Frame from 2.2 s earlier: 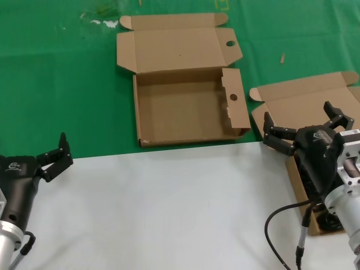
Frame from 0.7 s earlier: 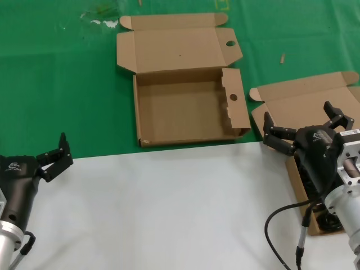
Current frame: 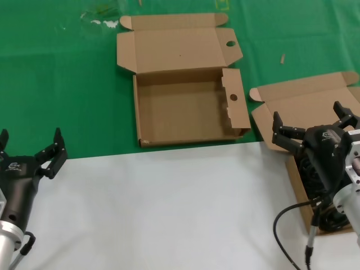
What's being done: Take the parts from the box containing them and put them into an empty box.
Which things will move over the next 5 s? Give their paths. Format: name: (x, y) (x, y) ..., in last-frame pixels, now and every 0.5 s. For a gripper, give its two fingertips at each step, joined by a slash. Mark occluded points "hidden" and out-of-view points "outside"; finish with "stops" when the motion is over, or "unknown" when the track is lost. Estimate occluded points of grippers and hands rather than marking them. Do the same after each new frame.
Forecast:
bundled black power cable: (336, 165) (336, 165) (336, 165) (336, 165) (336, 165) (336, 165) (336, 165) (335, 161) (330, 137) (271, 98) (199, 56)
robot's left gripper: (5, 131)/(55, 130) (16, 128)/(46, 127) (27, 126)/(37, 126) (30, 125)/(34, 125) stops
robot's right gripper: (275, 116)/(333, 105) (275, 132)/(329, 104) (288, 168)/(322, 115) (320, 191)/(325, 129) (346, 191)/(328, 133) (354, 194)/(331, 145) (348, 184)/(331, 150) (343, 170)/(335, 154) (337, 146)/(334, 138) (286, 75)/(283, 67) (206, 61)/(204, 53)

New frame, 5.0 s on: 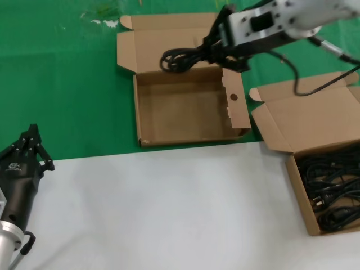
bundled black power cable: (199, 56) (178, 82) (178, 103) (178, 111) stops
robot's left gripper: (30, 125)/(34, 125) (30, 125)/(34, 125) (30, 125)/(34, 125) (30, 125)/(34, 125) (30, 125)/(34, 125) (26, 126)/(38, 126) (15, 128)/(48, 128) (4, 132)/(56, 131) outside/(60, 133) stops
robot's right gripper: (206, 61)/(204, 53) (182, 86)/(180, 78) (180, 91)/(176, 77) (177, 58)/(184, 19) (189, 60)/(214, 9) (190, 69)/(227, 14) (198, 74)/(244, 28) (215, 83)/(267, 48) (238, 96)/(294, 73) (265, 114)/(322, 103) (268, 116)/(325, 106)

